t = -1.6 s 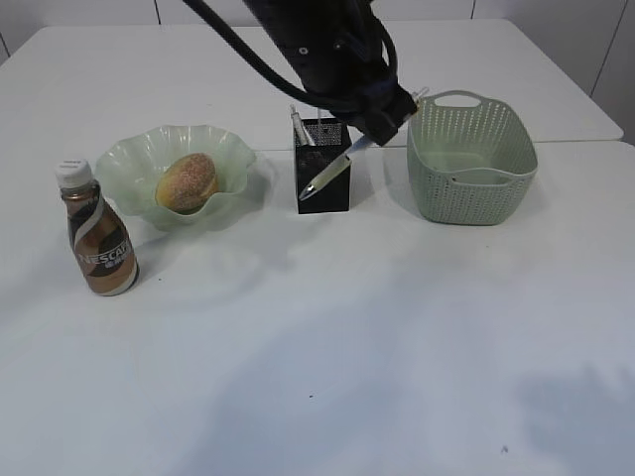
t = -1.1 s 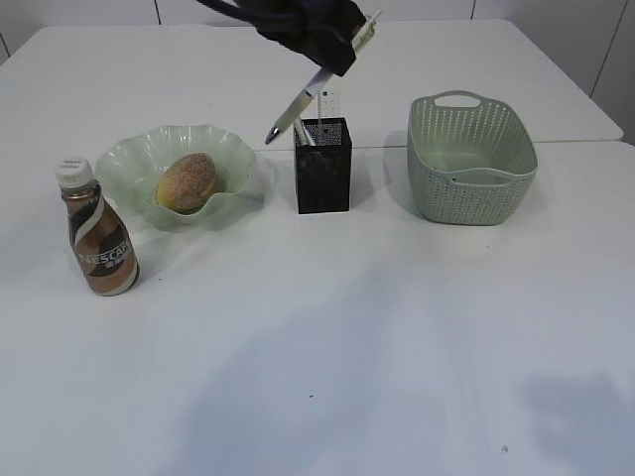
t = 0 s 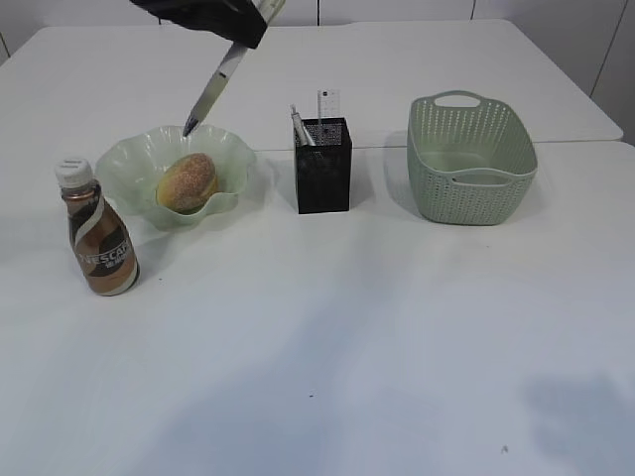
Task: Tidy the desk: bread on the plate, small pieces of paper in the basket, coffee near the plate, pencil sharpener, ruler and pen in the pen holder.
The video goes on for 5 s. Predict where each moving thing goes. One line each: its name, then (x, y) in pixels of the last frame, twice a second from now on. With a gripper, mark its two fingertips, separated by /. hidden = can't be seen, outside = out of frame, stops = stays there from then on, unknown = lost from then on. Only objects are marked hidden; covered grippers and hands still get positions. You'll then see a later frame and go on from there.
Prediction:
pale green and white pen: (237, 56) (255, 52) (273, 49) (291, 51) (308, 59) (326, 67) (338, 86) (333, 105) (327, 111) (327, 112) (331, 125)
robot's left gripper: (243, 31)/(248, 33) (245, 24)/(250, 24) (266, 15)/(271, 16) (281, 18)/(287, 19) (290, 23)/(295, 23) (324, 37)/(329, 37) (345, 61)/(349, 62) (332, 75)/(336, 75) (329, 88)/(333, 88) stops

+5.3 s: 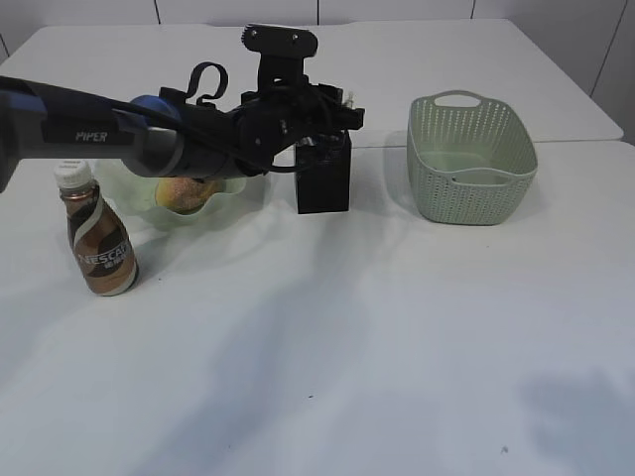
robot's left gripper: (323, 90)/(341, 93) (324, 92)/(346, 95) (323, 83)/(345, 91) (279, 114)/(299, 126) (192, 125)/(215, 137) (118, 62)/(146, 73) outside outside stops

